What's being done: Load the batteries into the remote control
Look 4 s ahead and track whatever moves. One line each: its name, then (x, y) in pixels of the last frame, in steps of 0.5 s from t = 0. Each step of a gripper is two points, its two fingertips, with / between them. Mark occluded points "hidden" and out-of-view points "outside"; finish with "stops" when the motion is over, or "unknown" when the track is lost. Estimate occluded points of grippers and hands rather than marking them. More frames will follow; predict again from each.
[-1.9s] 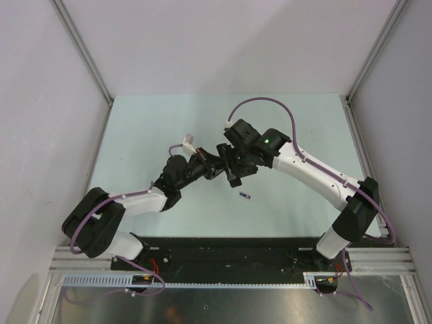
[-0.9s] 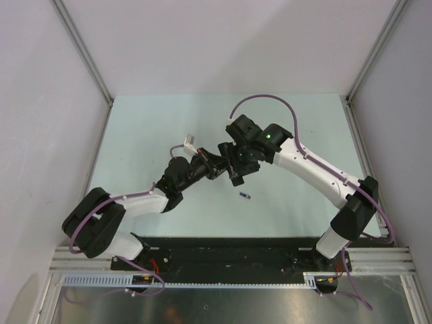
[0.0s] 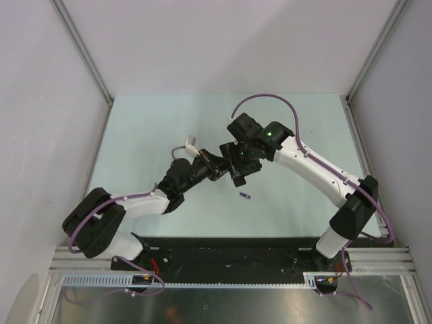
black remote control: (233, 165) (232, 164) (230, 161) (214, 145) (201, 145) (193, 162) (190, 171) stops
robot's left gripper: (237, 162)/(237, 161) (237, 160)/(237, 160) (234, 156)/(234, 155) (226, 146)/(226, 146) (194, 150)/(196, 150) (185, 160)/(186, 160) (187, 168)/(190, 169) (185, 167)/(199, 169) (161, 149)/(188, 145)
robot's right gripper: (234, 176)/(243, 174) (231, 173)/(244, 170) (229, 167)/(249, 163) (255, 157)/(278, 157) (263, 160)/(287, 161) (271, 158)/(295, 159) (279, 161)/(303, 162) (284, 160)/(309, 162) (281, 167)/(305, 168)

